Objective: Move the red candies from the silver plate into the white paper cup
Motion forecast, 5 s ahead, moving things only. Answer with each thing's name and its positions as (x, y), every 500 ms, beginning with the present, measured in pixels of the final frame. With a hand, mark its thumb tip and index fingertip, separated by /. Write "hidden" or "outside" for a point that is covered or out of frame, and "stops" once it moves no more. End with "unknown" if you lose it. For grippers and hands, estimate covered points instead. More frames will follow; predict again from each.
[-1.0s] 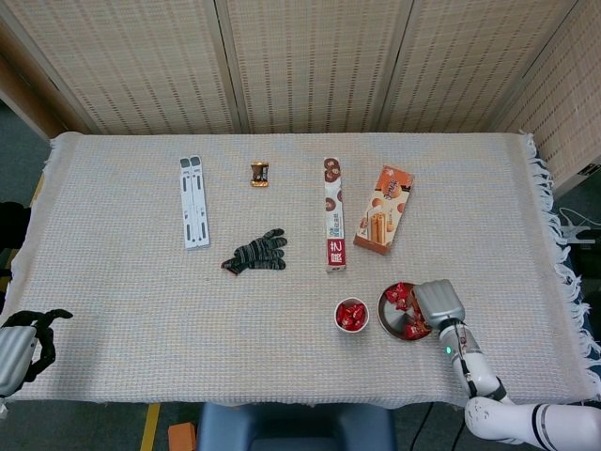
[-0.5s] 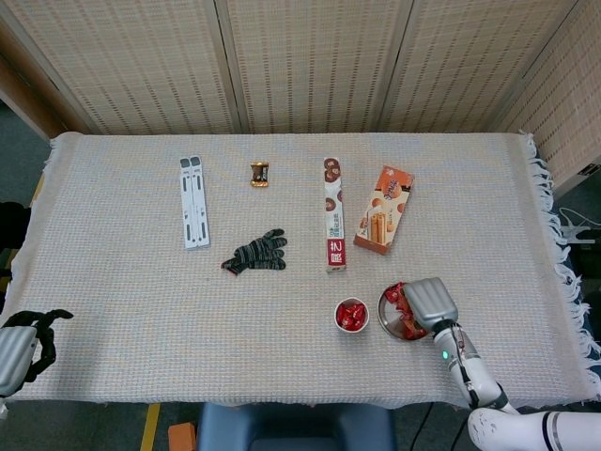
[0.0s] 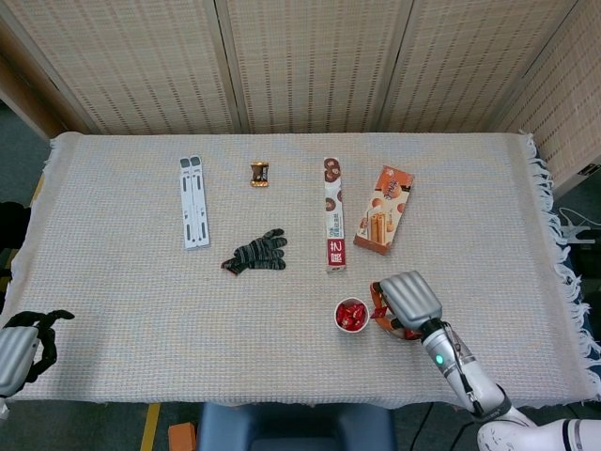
red wrapped candy: (378, 313) (367, 313) (354, 315) stops
red wrapped candy: hidden hidden hidden (402, 304) (402, 304) (402, 304) (403, 305) (402, 307) (394, 309) (368, 311) (358, 312)
right robot hand: (378, 319)/(377, 307) (369, 321)/(366, 306) (361, 324)/(354, 304) (384, 317)/(376, 292) (408, 315)/(400, 287) (414, 315)/(407, 291) (410, 313)/(406, 297) (406, 313)/(404, 302) (397, 315)/(395, 303) (372, 319)/(370, 305) (363, 321)/(362, 307)

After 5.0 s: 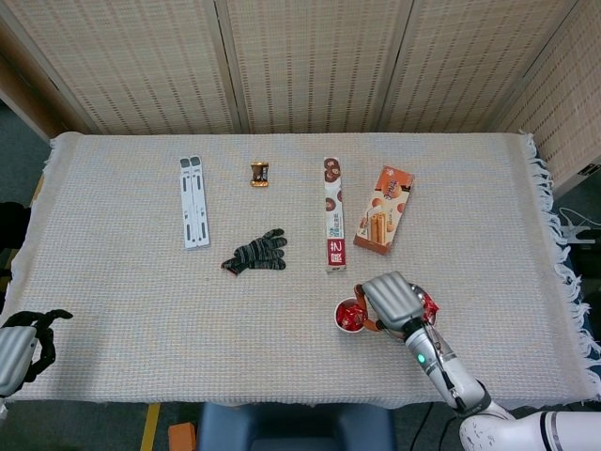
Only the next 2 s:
right robot hand: (363, 321)/(362, 307) (363, 320)/(359, 304) (366, 321)/(357, 297) (393, 310)/(388, 285) (415, 301)/(413, 276)

